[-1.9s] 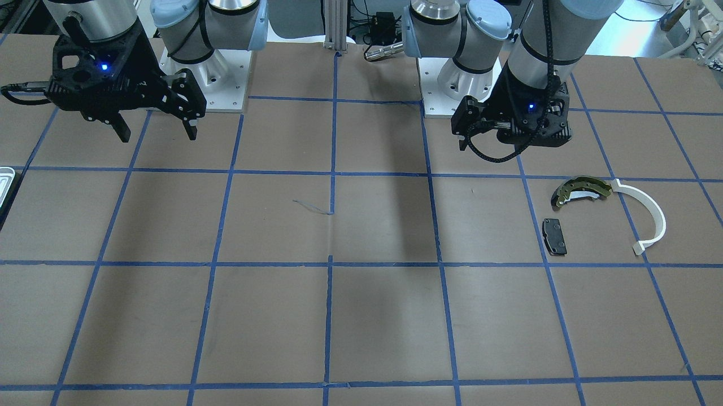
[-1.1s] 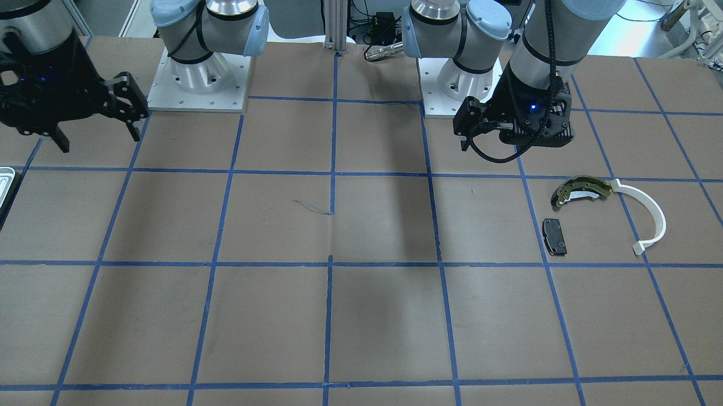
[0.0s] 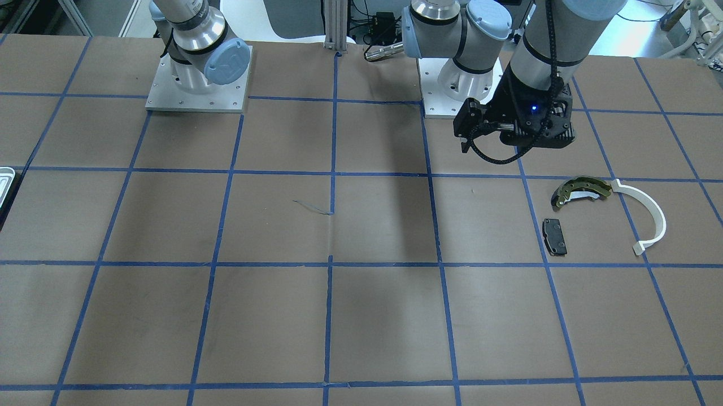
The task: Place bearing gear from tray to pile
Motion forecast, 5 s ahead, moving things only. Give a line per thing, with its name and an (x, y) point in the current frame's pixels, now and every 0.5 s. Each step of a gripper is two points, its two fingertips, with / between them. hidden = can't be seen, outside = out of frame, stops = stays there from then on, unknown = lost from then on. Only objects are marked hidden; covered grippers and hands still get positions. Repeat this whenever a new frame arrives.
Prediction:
robot's right gripper: outside outside outside outside outside outside outside outside (106, 262)/(92, 262) (290, 247)/(279, 246) (368, 233)/(358, 233)

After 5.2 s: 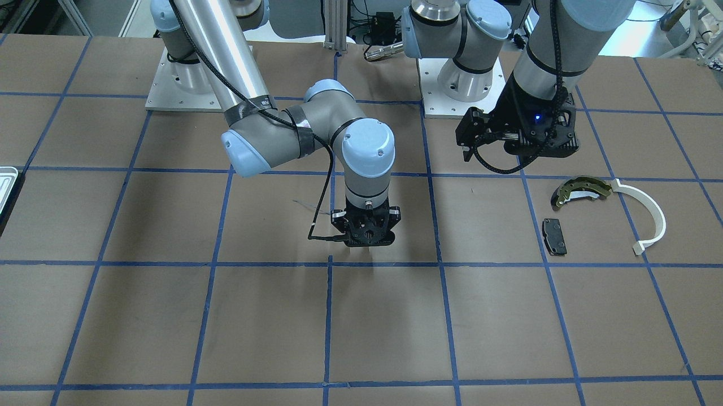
robot's left gripper: (516, 162)/(467, 160) (510, 178)/(461, 176) (447, 216)/(401, 212) (400, 239)/(358, 232) (383, 242)/(345, 234) (383, 241)/(349, 234) (379, 240)/(355, 235) (378, 240)/(356, 236) (375, 239)/(360, 236) (382, 240)/(373, 238) (461, 239)/(450, 238)
robot's right gripper: (371, 235)/(356, 236) (303, 237)/(256, 242) (124, 223)/(68, 242) outside outside outside outside outside outside outside outside

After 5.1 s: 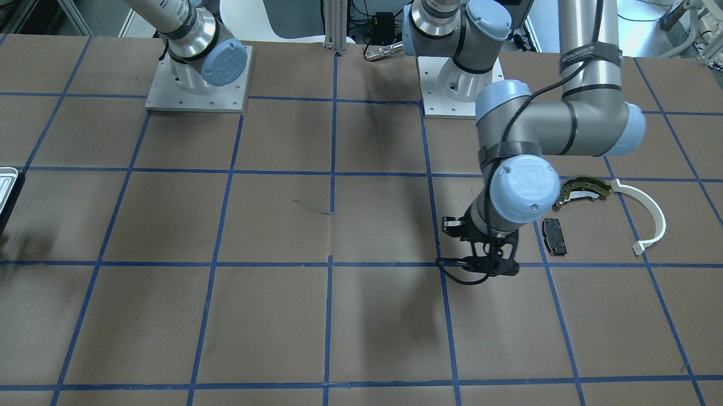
robot's left gripper: (475, 238)/(464, 237) (589, 227)/(578, 225) (618, 229)/(608, 227) (591, 234)/(582, 232) (585, 233)/(575, 231) (602, 239)/(568, 234) (566, 251)/(524, 247) (466, 241)/(424, 240) (409, 221)/(370, 221) (391, 217)/(354, 217) (389, 219)/(355, 218)
robot's right gripper: outside (20, 235)/(8, 242) (142, 260)/(130, 265) (295, 240)/(285, 242) (370, 214)/(360, 215) (375, 223)/(340, 225) (297, 235)/(245, 236) (234, 193)/(172, 196) (211, 170)/(152, 174) (205, 168)/(145, 172) (194, 163)/(132, 165)

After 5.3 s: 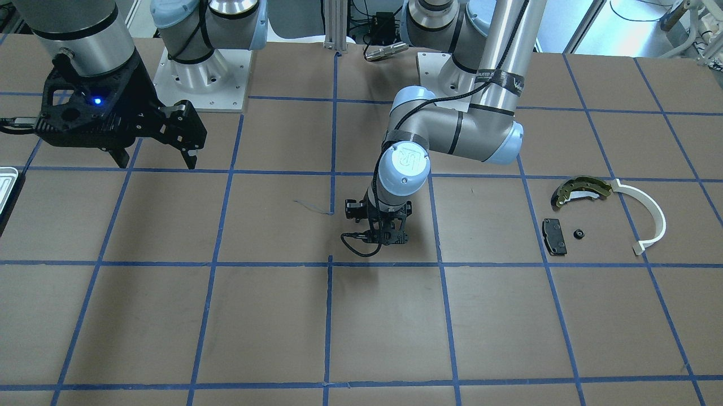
robot's left gripper: (384, 220)/(359, 219) (379, 221)/(367, 221) (410, 232)/(400, 232) (524, 240)/(512, 238) (602, 231)/(592, 229) (605, 236)/(596, 233) (603, 236)/(594, 234) stops

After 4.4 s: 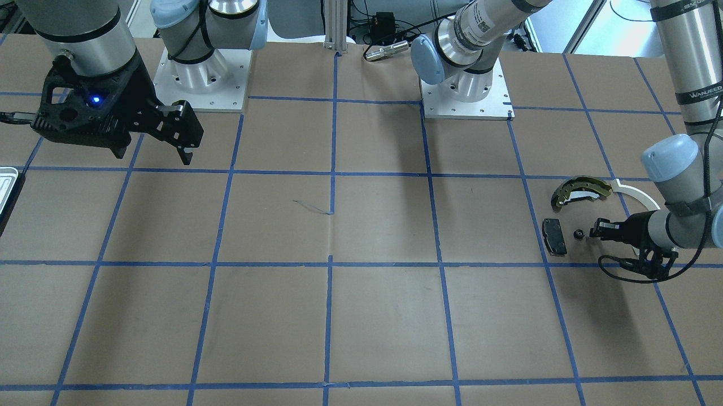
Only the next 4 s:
robot's left gripper: (600, 235)/(591, 233) (603, 235)/(589, 231) (615, 238)/(590, 233) (612, 232)/(566, 228) (561, 198)/(509, 195) (512, 166)/(462, 161) (507, 144)/(457, 140) (515, 140)/(464, 137) (513, 142)/(462, 138)

